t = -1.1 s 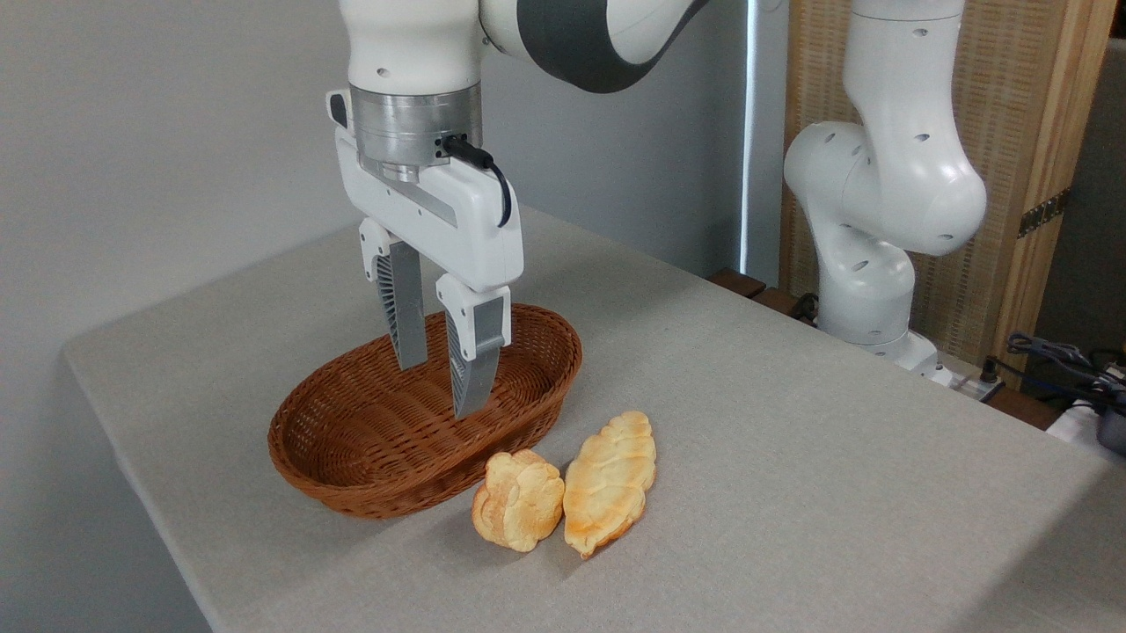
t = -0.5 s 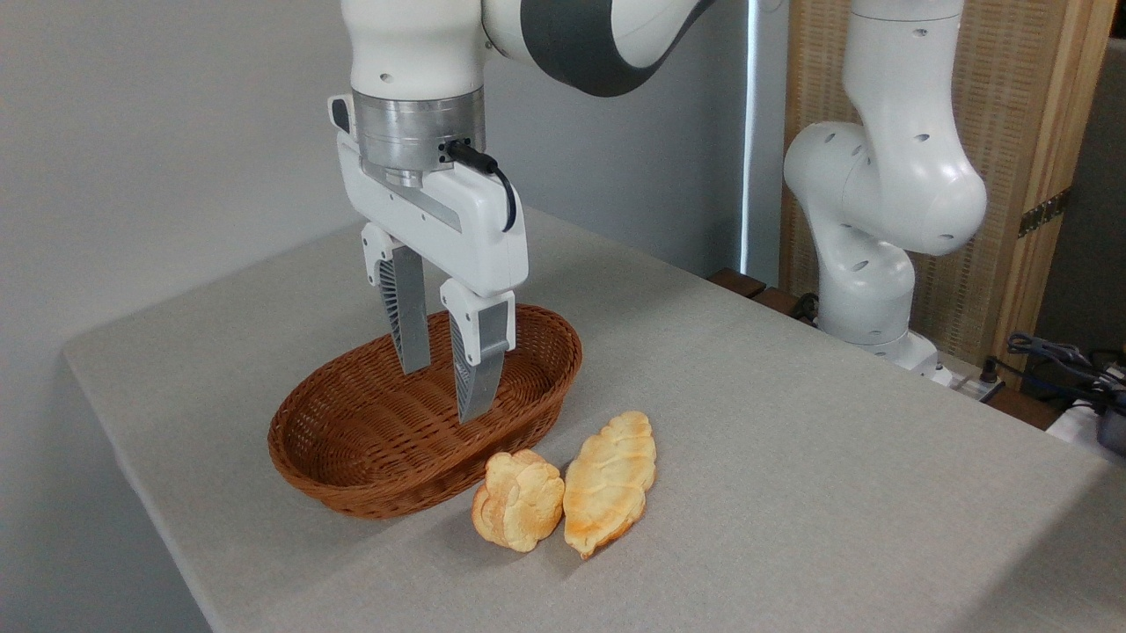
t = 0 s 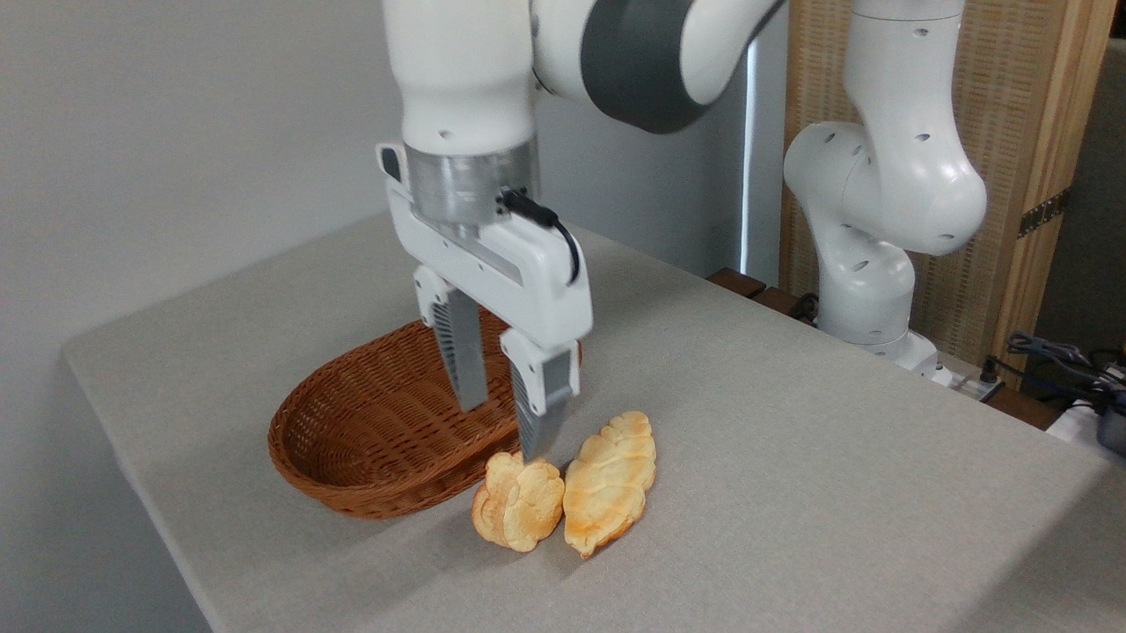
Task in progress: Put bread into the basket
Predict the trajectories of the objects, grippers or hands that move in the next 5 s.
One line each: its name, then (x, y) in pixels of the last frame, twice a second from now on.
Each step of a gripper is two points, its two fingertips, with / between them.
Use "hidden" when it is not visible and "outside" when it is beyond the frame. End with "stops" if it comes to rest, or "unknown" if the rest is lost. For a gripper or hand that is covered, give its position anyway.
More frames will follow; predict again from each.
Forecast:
round bread roll: (517, 499) (517, 499) (518, 501) (520, 504) (522, 508) (523, 508) (513, 505) (498, 499) (432, 435) (389, 406) (394, 433)
robot gripper: (472, 404)/(535, 457) (498, 436)/(557, 492) (499, 452)/(552, 504) (502, 463)/(545, 505) (504, 474)/(538, 506) (505, 477)/(537, 506) (496, 472)/(526, 502) (481, 466)/(508, 494) (421, 402)/(444, 430) (376, 352)/(398, 385) (373, 348)/(399, 387)

